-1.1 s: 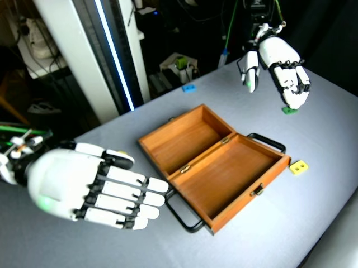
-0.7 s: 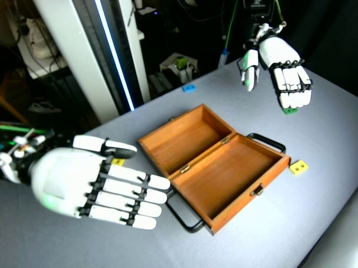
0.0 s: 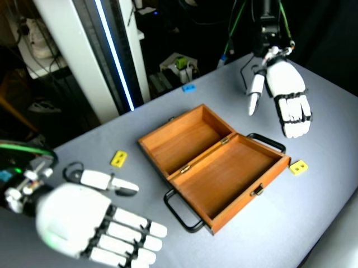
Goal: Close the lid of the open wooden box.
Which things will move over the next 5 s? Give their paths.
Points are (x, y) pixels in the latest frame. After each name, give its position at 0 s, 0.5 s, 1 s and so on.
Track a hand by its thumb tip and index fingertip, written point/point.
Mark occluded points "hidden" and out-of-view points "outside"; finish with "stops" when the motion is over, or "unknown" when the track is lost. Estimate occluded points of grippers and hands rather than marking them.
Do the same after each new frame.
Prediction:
wooden box with hinged lid: (213, 166) (213, 166) (213, 166) (213, 164) (214, 159) (213, 151) (204, 132) (202, 124) (199, 121) (197, 119) (195, 122)
left robot hand: (138, 190)/(166, 232) (154, 197)/(184, 236) (161, 195)/(189, 231) (165, 192)/(191, 229) (165, 184)/(194, 222) (165, 175)/(198, 212) (165, 150)/(203, 179) (158, 129)/(196, 153) (153, 119)/(193, 139) (148, 109)/(191, 125) (137, 105)/(182, 112)
right robot hand: (250, 114)/(289, 137) (246, 126)/(284, 151) (246, 132)/(279, 153) (242, 131)/(276, 152) (242, 127)/(278, 148) (243, 121)/(278, 142) (243, 107)/(275, 132) (239, 89)/(269, 121) (235, 86)/(265, 118) (231, 83)/(261, 116) (231, 92)/(260, 116)

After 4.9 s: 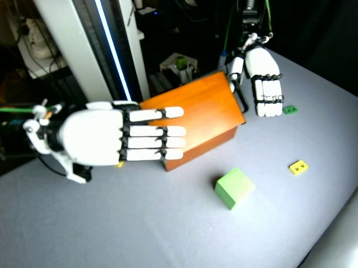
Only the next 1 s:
wooden box with hinged lid: (195, 118) (197, 130) (199, 135)
right robot hand: (232, 92)/(261, 116) (230, 94)/(259, 116) (238, 86)/(281, 90)

